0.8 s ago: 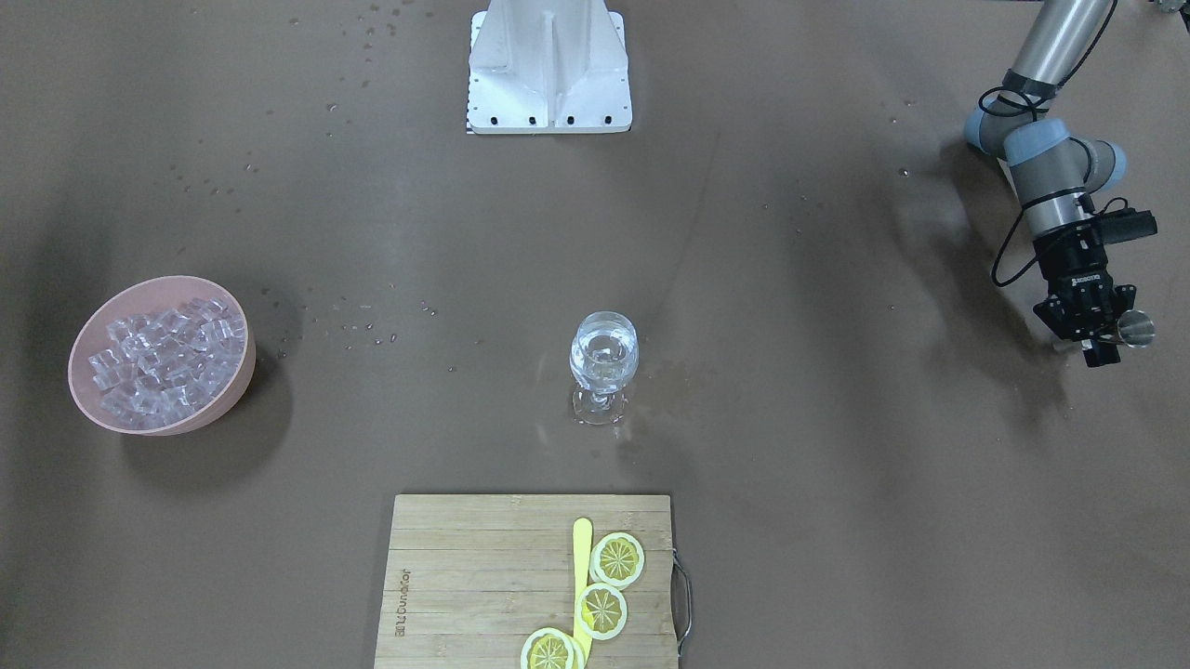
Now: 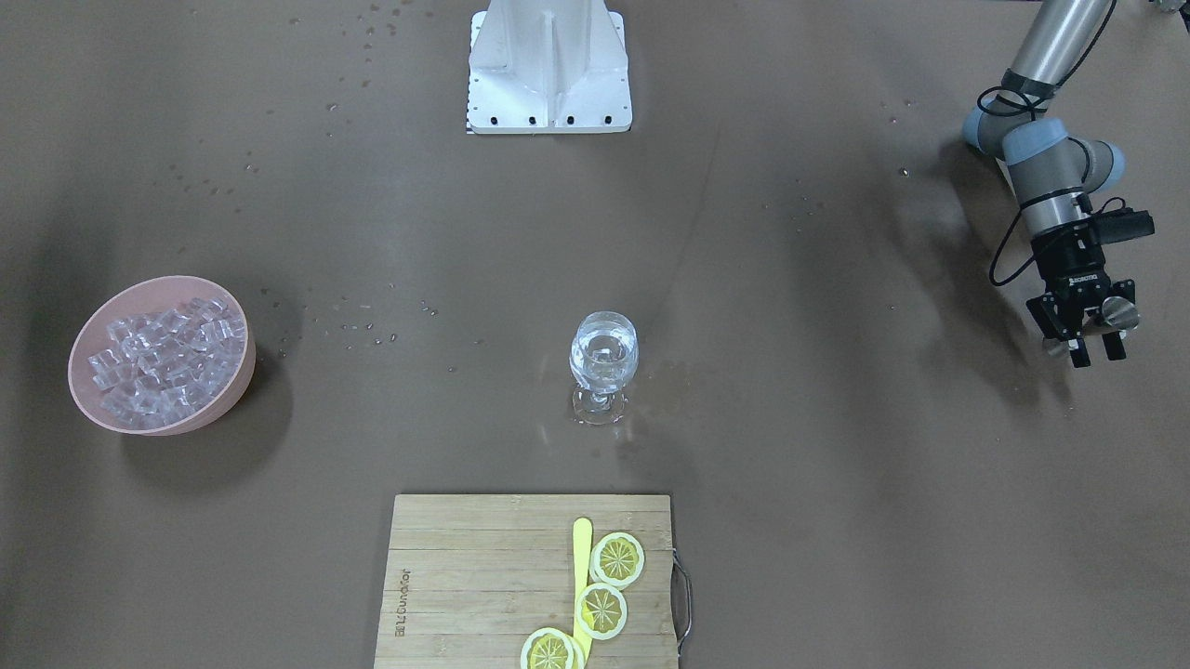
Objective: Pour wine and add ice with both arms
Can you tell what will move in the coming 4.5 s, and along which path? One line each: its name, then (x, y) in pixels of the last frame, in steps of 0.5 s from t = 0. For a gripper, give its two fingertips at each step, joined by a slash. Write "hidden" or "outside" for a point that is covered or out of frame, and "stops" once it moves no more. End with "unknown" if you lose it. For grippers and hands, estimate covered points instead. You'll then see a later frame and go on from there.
robot's left gripper: (1113, 361)/(1085, 367) (1122, 349)/(1065, 360) (1140, 332)/(1081, 342) (1166, 303)/(1106, 313) (1164, 289)/(1103, 299) (1171, 285)/(1105, 294) outside/(1137, 315) outside outside outside

